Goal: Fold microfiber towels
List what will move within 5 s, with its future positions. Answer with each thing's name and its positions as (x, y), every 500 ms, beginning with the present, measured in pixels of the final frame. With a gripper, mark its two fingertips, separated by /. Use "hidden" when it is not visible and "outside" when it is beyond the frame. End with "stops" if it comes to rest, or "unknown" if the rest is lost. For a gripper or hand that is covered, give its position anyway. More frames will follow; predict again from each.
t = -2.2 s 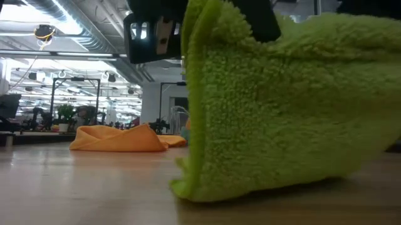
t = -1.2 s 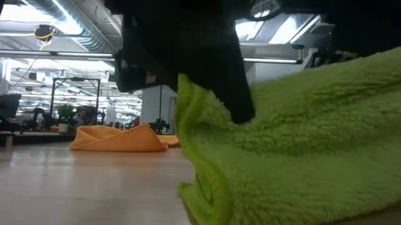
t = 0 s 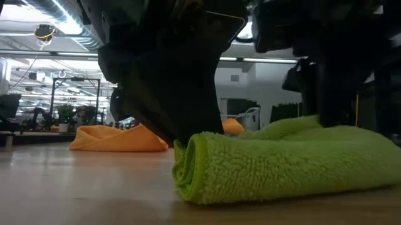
green microfiber towel: (285, 162) (288, 157) (288, 158) (273, 158) (257, 158) (245, 158) (246, 159) stops
robot's left gripper: (213, 183)/(213, 183) (215, 183)/(215, 183) (216, 183)/(216, 183) (221, 116)/(221, 116) (177, 114)/(183, 110) (194, 46)/(212, 16) (223, 95)/(251, 66) outside (158, 5)/outside (138, 50)/(139, 13) (184, 93)/(185, 71)
robot's right gripper: (334, 129)/(320, 135) (330, 13)/(302, 37) (303, 117)/(286, 118) (308, 174)/(293, 166) (305, 173)/(291, 165) (301, 171)/(289, 164) (319, 115)/(301, 116) outside/(298, 15) (259, 16)/(250, 34) (260, 76)/(240, 115) (265, 133)/(237, 168)

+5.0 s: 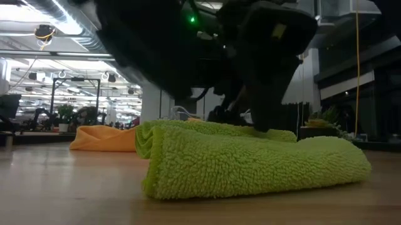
green microfiber towel: (247, 160) (249, 162) (251, 164) (251, 164) (251, 164) (245, 159) (243, 155) (234, 130) (218, 91) (216, 84) (216, 100)
robot's left gripper: (184, 93)/(185, 71) (198, 132)/(201, 123) (194, 133)/(197, 124) (211, 42)/(213, 19) outside outside outside outside outside outside outside
robot's right gripper: (265, 133)/(237, 168) (277, 146)/(239, 183) (302, 178)/(260, 207) (282, 186)/(254, 206) (288, 197)/(256, 212) (281, 215)/(257, 217) (260, 210)/(259, 211) (229, 120)/(229, 122) (205, 65)/(205, 67) (211, 77)/(211, 78) (214, 98)/(214, 98)

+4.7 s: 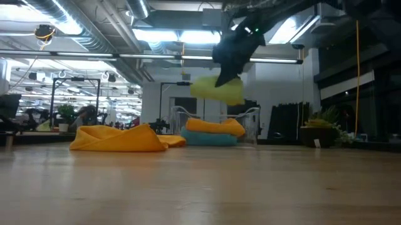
green microfiber towel: (218, 90) (214, 107) (215, 111) (216, 116) (216, 120) stops
robot's right gripper: (214, 87)/(214, 87) (211, 105)/(211, 105) (211, 108)/(211, 108) (211, 110)/(211, 114) (218, 109)/(220, 109) (214, 65)/(217, 70) (201, 60)/(204, 71) (154, 59)/(166, 70) (137, 99)/(148, 106) (137, 128)/(146, 129) (133, 132)/(142, 132)

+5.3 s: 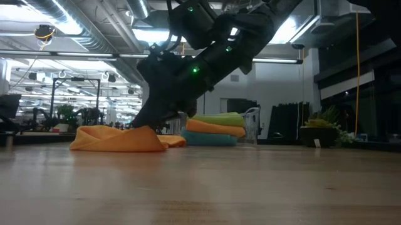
orange microfiber towel: (125, 139) (122, 124) (118, 109) (117, 98) (118, 93) (120, 88) (129, 89) (135, 91) (136, 91) (138, 91) (140, 91)
robot's left gripper: outside outside outside outside (96, 7)/outside (55, 71)/(51, 72) (58, 94)/(53, 95) (63, 119)/(59, 119) (59, 132)/(56, 133) (64, 132)/(63, 134) (87, 127)/(83, 130)
robot's right gripper: (133, 127)/(135, 127) (127, 104)/(128, 104) (128, 43)/(128, 43) (117, 2)/(117, 2) (116, 1)/(116, 1) outside outside outside outside outside outside

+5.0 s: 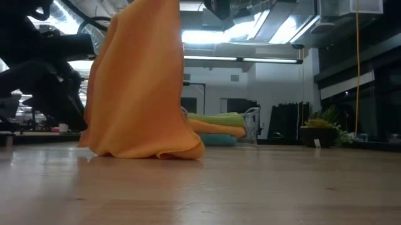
orange microfiber towel: (140, 91) (139, 91) (141, 87) (148, 75) (161, 65) (177, 70) (189, 71) (179, 79) (185, 77) (194, 80) (196, 93)
robot's left gripper: (87, 127)/(83, 130) (83, 136)/(76, 139) (88, 138)/(85, 139) (96, 42)/(96, 42) outside outside outside outside outside outside (143, 3)/(143, 3)
robot's right gripper: outside outside outside outside outside outside outside outside (245, 2)/(245, 2) (253, 1)/(253, 1) (330, 26)/(330, 26)

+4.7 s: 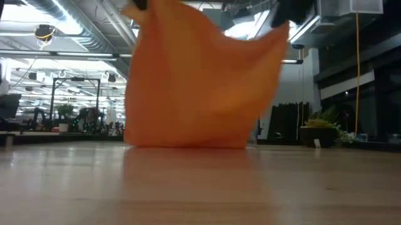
orange microfiber towel: (197, 83) (195, 99) (194, 119) (190, 136) (183, 143) (182, 145) (183, 149) stops
robot's left gripper: (142, 7)/(142, 7) outside (92, 38)/(92, 38) (115, 101)/(115, 101) (115, 114)/(115, 114) (119, 115)/(119, 115) (123, 115)/(120, 115) (68, 80)/(64, 78) (72, 33)/(62, 21) outside (137, 13)/outside
robot's right gripper: (274, 25)/(274, 25) (394, 38)/(394, 38) (280, 61)/(280, 61) (241, 98)/(241, 98) (234, 120)/(234, 120) (234, 122)/(234, 122) (230, 119)/(235, 119) (236, 78)/(241, 81) (242, 54)/(247, 60) (241, 54)/(247, 60) (239, 51)/(245, 58)

